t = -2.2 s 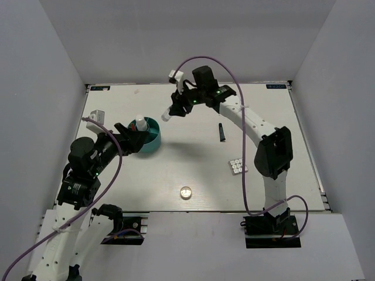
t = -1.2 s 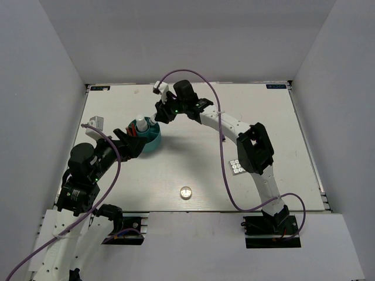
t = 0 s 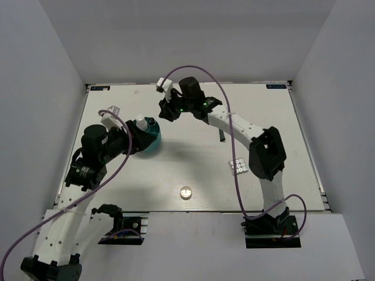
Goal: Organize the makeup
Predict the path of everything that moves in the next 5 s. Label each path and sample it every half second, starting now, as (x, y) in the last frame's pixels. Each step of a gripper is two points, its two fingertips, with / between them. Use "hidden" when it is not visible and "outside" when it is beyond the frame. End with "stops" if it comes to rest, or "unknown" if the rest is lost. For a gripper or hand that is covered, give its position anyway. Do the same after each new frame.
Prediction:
robot's left gripper: (144, 140)/(155, 137) (170, 155)/(180, 153) (183, 181)/(200, 186) (187, 181)/(204, 186) (185, 172)/(203, 174) (170, 172)/(188, 169) (166, 175)/(184, 172) (165, 176)/(183, 172) (163, 175)/(181, 172) stops
robot's right gripper: (160, 115)/(163, 109) (208, 123)/(216, 116) (228, 139)/(235, 135) (232, 145)/(240, 140) (229, 130)/(237, 127) (218, 121)/(225, 118) (218, 123)/(224, 121) (216, 126)/(222, 124) (219, 128)/(224, 126) (221, 129)/(223, 128) (222, 133)/(224, 132)

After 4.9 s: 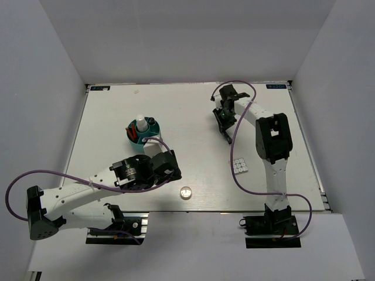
slim black makeup tube: (227, 135) (230, 138) (230, 138) (230, 137) (205, 111) (166, 92) (143, 93) (139, 103) (137, 109) (137, 115) hidden
robot's left gripper: (161, 176)/(179, 172) (161, 175)/(179, 171) (160, 175)/(178, 171) (160, 174)/(178, 170) (162, 155)/(180, 152) (153, 119)/(171, 116) (144, 123)/(161, 119) (145, 128)/(163, 124) (148, 130)/(165, 126) stops
robot's right gripper: (221, 131)/(223, 131) (222, 135)/(226, 133) (224, 136)/(228, 134) (225, 137)/(227, 135) (199, 106)/(200, 104) (154, 79)/(155, 76) (137, 87)/(139, 85) (136, 99)/(138, 96) (134, 105)/(135, 103) (134, 112)/(135, 110) (134, 114)/(136, 111)

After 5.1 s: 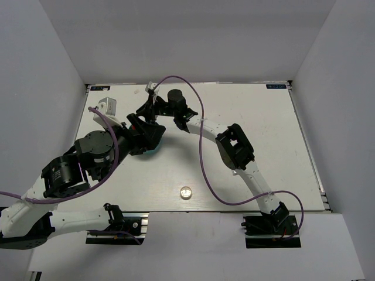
robot's left gripper: (147, 130)/(164, 126) (148, 131)/(165, 127) (166, 133)/(186, 132) (192, 163)/(210, 166) (201, 162)/(213, 163) (186, 167)/(199, 165) (178, 170)/(191, 168) (174, 171)/(187, 168) (173, 171)/(186, 168) stops
robot's right gripper: (134, 115)/(136, 111) (136, 116)/(138, 111) (157, 89)/(163, 80) (212, 109)/(221, 100) (234, 142)/(246, 136) (236, 162)/(251, 156) (229, 166)/(244, 159) (229, 164)/(244, 158) (229, 165)/(245, 159) stops

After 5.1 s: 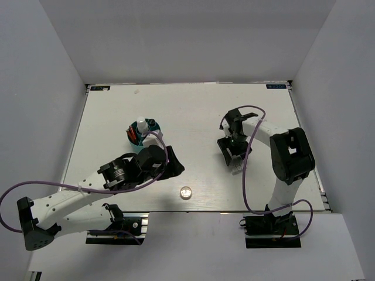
square nine-pan eyeshadow palette: (237, 166) (204, 124) hidden hidden hidden hidden hidden hidden hidden hidden hidden
robot's left gripper: (170, 170)/(183, 168) (173, 142)/(184, 142) (175, 126)/(186, 127) (169, 126)/(179, 127) (167, 127)/(178, 128) (167, 128)/(178, 129) (166, 128)/(177, 130) (166, 129)/(177, 130) (166, 131)/(176, 131) (169, 132)/(179, 132) (190, 147)/(194, 147)
robot's right gripper: (228, 164)/(241, 159) (196, 123)/(204, 116) (153, 135)/(159, 126) (139, 131)/(147, 121) (139, 130)/(149, 122) (142, 133)/(153, 126) (143, 136)/(153, 128) (144, 138)/(154, 128) (143, 138)/(155, 127) (145, 137)/(156, 126) (186, 116)/(186, 116)

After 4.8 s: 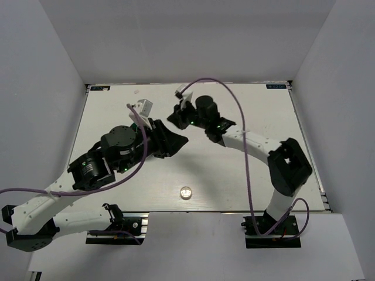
robot's left gripper: (181, 138)/(188, 138) (195, 177)/(206, 178) (188, 190)/(203, 195) (184, 185)/(198, 190) (181, 185)/(195, 191) (178, 188)/(192, 194) (181, 189)/(191, 194) (189, 170)/(200, 173) (184, 165)/(196, 168) (188, 164)/(200, 168) (190, 164)/(201, 167)
robot's right gripper: (168, 119)/(169, 118) (210, 134)/(218, 128) (220, 146)/(230, 140) (222, 150)/(232, 145) (223, 152)/(233, 146) (224, 152)/(233, 147) (224, 152)/(234, 147) (219, 159)/(225, 155) (204, 151)/(207, 147) (197, 159)/(199, 155) (194, 163)/(196, 160)

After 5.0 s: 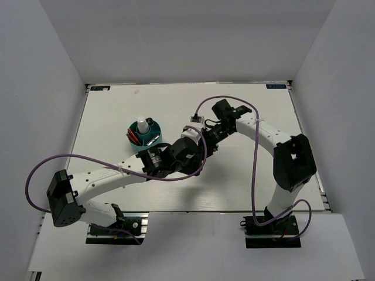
small round beige compact: hidden hidden hidden hidden (181, 140) (166, 128) (155, 128) hidden hidden hidden hidden
robot's left gripper: (190, 164)/(201, 167) (189, 164)/(200, 167) (186, 162)/(202, 167) (177, 159)/(195, 162) (147, 158)/(164, 156) (132, 155)/(149, 150) (125, 157)/(140, 151) stops
robot's right gripper: (194, 162)/(196, 160) (193, 163)/(194, 162) (193, 163)/(194, 163) (192, 158)/(192, 157) (186, 134)/(187, 132) (162, 128)/(162, 124) (158, 131)/(157, 128) (158, 134)/(157, 131) (157, 133)/(155, 130) stops

